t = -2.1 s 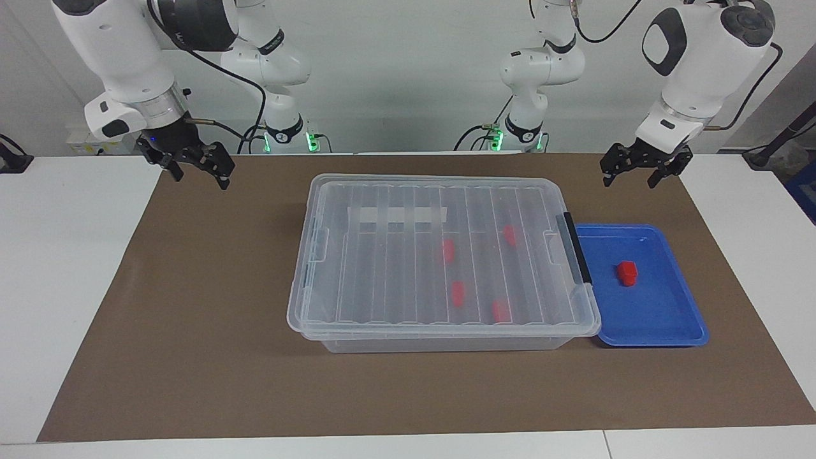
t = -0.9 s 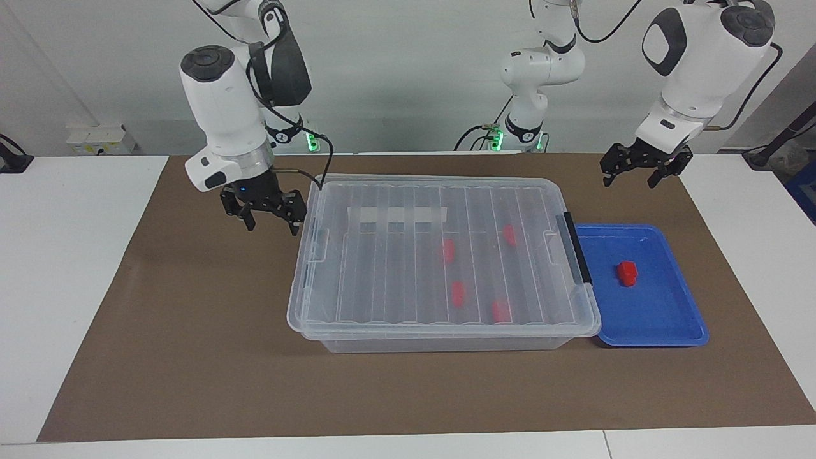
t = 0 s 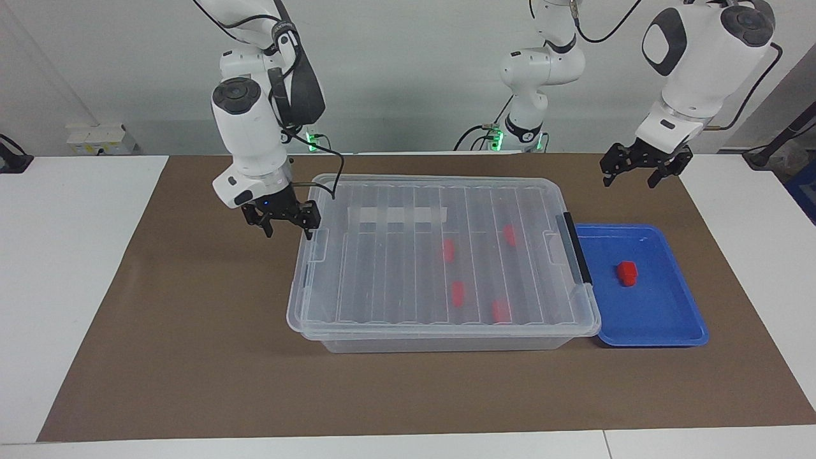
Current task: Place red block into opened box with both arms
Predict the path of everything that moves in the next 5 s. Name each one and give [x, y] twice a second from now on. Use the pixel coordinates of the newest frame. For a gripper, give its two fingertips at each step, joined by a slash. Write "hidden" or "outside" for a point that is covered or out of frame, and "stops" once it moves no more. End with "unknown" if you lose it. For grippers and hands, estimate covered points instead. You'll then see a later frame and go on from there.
clear plastic lid: [440, 254] [394, 252] [342, 251] [333, 251] stops
red block: [627, 273] [627, 273] [627, 273] [627, 273] [627, 273] [627, 273] [627, 273] [628, 274] [638, 270] [625, 251] [586, 241]
robot's left gripper: [609, 183]/[650, 184] [609, 183]/[650, 184] [609, 183]/[650, 184] [617, 188]/[659, 188] [650, 258]/[689, 257] [628, 274]/[664, 274] [620, 274]/[654, 273] [618, 274]/[645, 274] [625, 274]/[638, 274] [641, 235]/[655, 234] [563, 241]/[575, 235]
robot's right gripper: [271, 235]/[307, 237] [226, 236]/[266, 234] [174, 238]/[217, 231] [165, 238]/[208, 230] [165, 219]/[209, 219] [183, 185]/[227, 192] [172, 174]/[215, 183] [174, 173]/[218, 180] [171, 173]/[214, 180] [169, 172]/[213, 180] [167, 191]/[201, 197]

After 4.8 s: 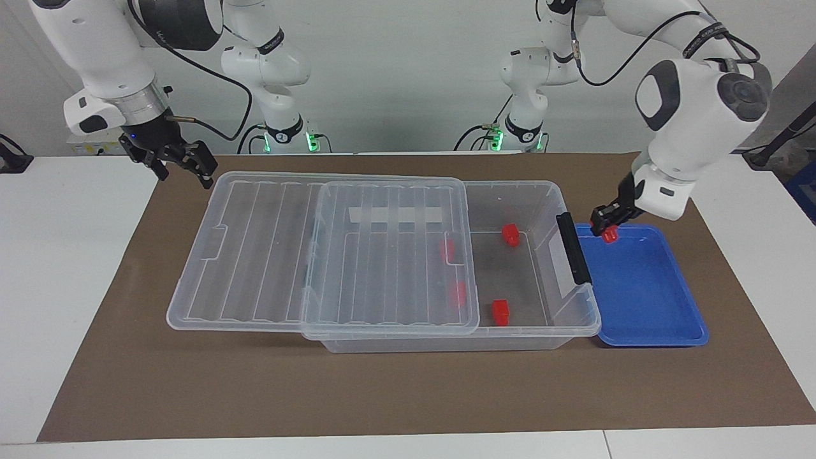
clear plastic lid: [333, 251] [333, 251] [333, 251] [333, 251] [333, 251] [333, 251] [333, 251] [354, 251] [389, 252] [417, 252] [432, 253]
red block: [609, 232] [559, 250] [523, 264] [513, 268] stops
robot's left gripper: [597, 232]/[610, 228] [537, 253]/[550, 249] [508, 266]/[520, 263] [504, 270]/[515, 267] [501, 271]/[518, 267] [503, 270]/[523, 264] [538, 223]/[563, 215] [633, 166]/[674, 163] stops
robot's right gripper: [166, 177]/[208, 185] [171, 208]/[186, 211] [166, 219]/[166, 219] [174, 231]/[174, 231] [176, 232]/[177, 232] [178, 231]/[179, 232] [193, 234]/[194, 234] [216, 235]/[216, 235] [253, 233]/[254, 233] [280, 230]/[280, 230] [296, 228]/[297, 228]

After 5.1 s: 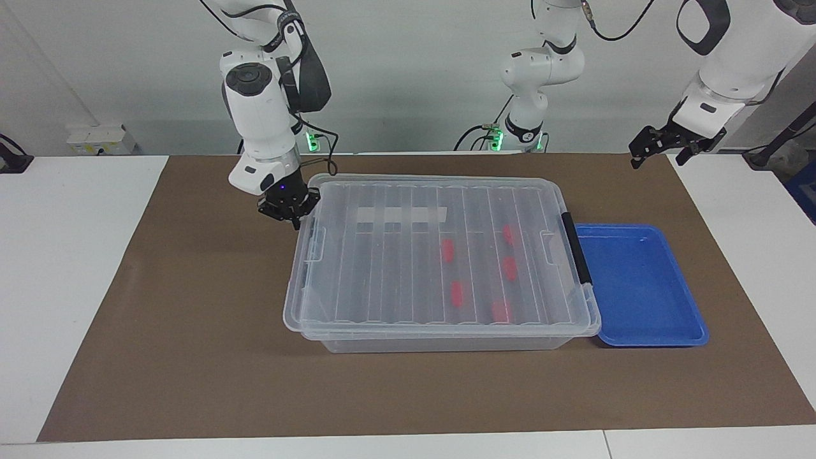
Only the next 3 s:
robot's right gripper: [298, 227]/[298, 227] [298, 227]/[299, 227] [300, 228]/[300, 228] [303, 228]/[303, 228] [279, 224]/[280, 224] [206, 207]/[235, 207] [190, 178]/[233, 185]

